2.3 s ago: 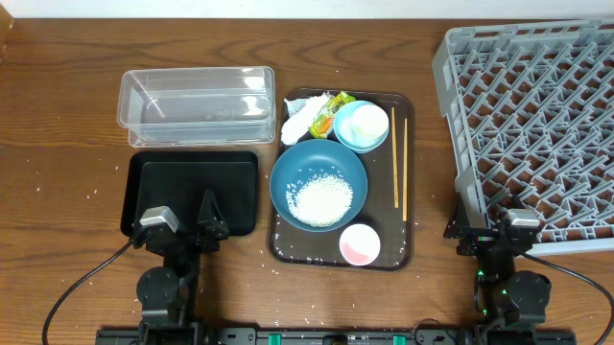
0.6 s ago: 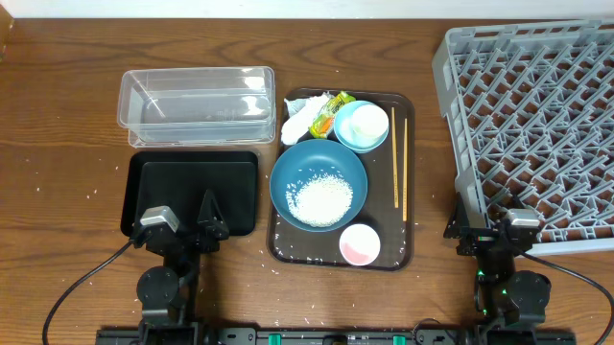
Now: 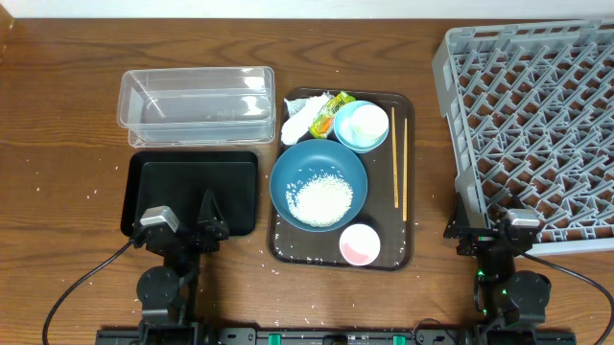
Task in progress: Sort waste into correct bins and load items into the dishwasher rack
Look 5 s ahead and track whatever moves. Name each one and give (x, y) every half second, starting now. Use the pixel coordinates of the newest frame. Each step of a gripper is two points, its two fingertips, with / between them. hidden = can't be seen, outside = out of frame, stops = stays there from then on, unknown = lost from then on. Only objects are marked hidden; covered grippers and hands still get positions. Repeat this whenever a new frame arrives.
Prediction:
right gripper: (459, 195)/(514, 195) (452, 203)/(490, 195) (445, 212)/(465, 195) (430, 217)/(434, 193) (382, 210)/(377, 186) (342, 207)/(335, 185) (315, 211)/(315, 193) (289, 214)/(294, 200) (281, 202)/(292, 192) (304, 166)/(318, 158) (326, 129)/(343, 125)

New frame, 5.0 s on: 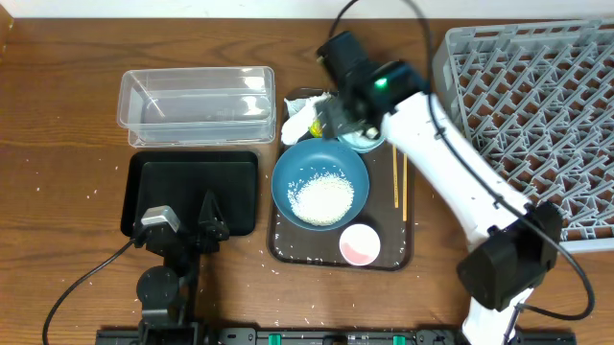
white cup: (369, 124) (371, 124) (375, 125) (393, 121) (472, 99) (551, 76) (569, 84) (583, 102) (588, 127) (590, 138) (591, 142)
right gripper: (326, 129)/(343, 125) (347, 115)/(366, 112) (351, 120)/(365, 118) (373, 120)/(381, 118) (464, 100)/(470, 95) (555, 79)/(558, 72) (578, 90)/(582, 82) (586, 112)/(589, 104) outside outside (521, 139)/(522, 123)

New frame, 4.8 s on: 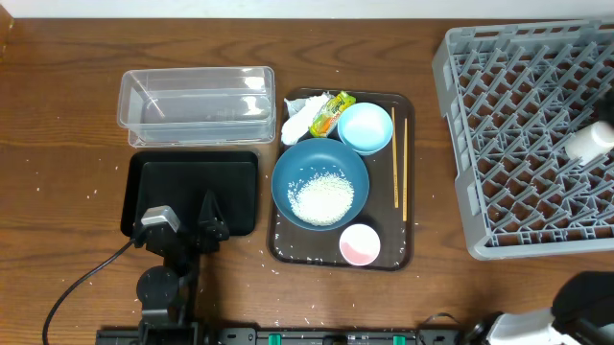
pink cup: (360, 244) (360, 244) (360, 244) (360, 244) hidden hidden hidden (579, 20) (572, 46) (568, 64) (554, 78)
right gripper: (604, 120)/(599, 103) (395, 168)/(407, 151) (356, 223)/(366, 208) (341, 247)/(355, 238) (355, 199)/(365, 192) (369, 151)/(374, 146) (473, 91)/(477, 84) (577, 30)/(579, 23) (573, 59)/(576, 53) (590, 74)/(594, 62) outside

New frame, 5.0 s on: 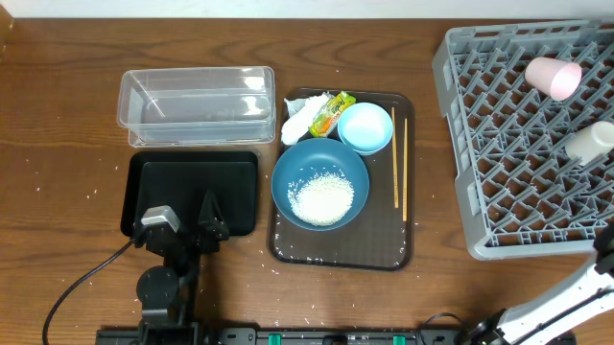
pink cup: (554, 78) (552, 79) (552, 79) (554, 80) (579, 55) (588, 50) (577, 70) (578, 85) (579, 91) stops
right gripper: outside (560, 69)/(551, 52) (564, 81)/(551, 66) (552, 88)/(545, 77) (574, 59)/(573, 50) (583, 52)/(584, 44) (583, 79)/(585, 70) outside (566, 107)/(555, 84) (483, 118)/(485, 103) (408, 141)/(423, 137)

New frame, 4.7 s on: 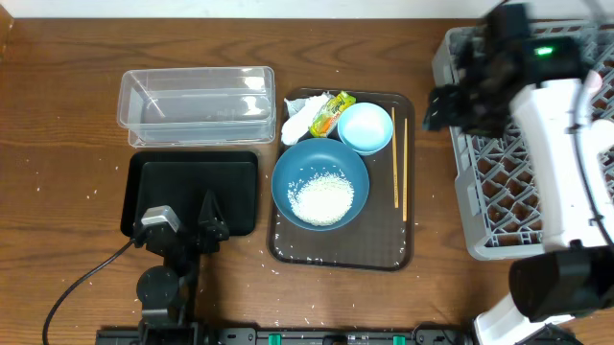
wooden chopstick: (394, 157) (394, 157) (394, 157) (394, 157) (395, 161) (428, 129) (492, 87) (492, 90) (479, 103) stops
right gripper: (428, 125)/(439, 115) (394, 151)/(412, 151) (388, 161)/(405, 161) (388, 165)/(401, 165) (391, 168)/(398, 168) (426, 134)/(431, 134) (489, 93)/(494, 93) (491, 96)/(503, 96) (478, 104)/(493, 105) (475, 99)/(489, 100) (474, 91)/(485, 92)

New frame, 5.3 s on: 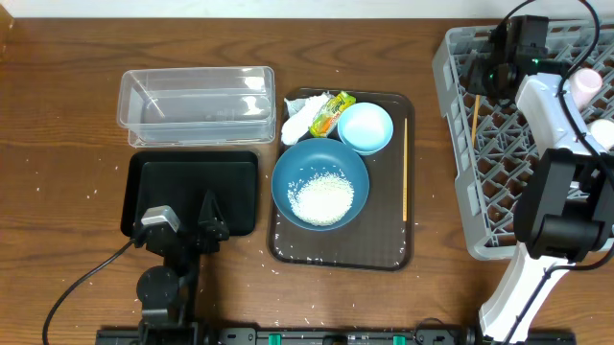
wooden chopstick: (405, 170) (405, 170) (405, 170) (405, 170) (405, 170) (405, 170) (405, 170) (401, 172) (407, 157) (454, 85) (495, 66)
right gripper: (473, 86)/(484, 87) (472, 85)/(483, 87) (471, 84)/(482, 86) (438, 108)/(451, 109) (395, 142)/(411, 142) (395, 157)/(412, 157) (396, 161)/(410, 161) (396, 163)/(405, 163) (405, 148)/(410, 148) (452, 79)/(457, 79) (493, 64)/(498, 64)

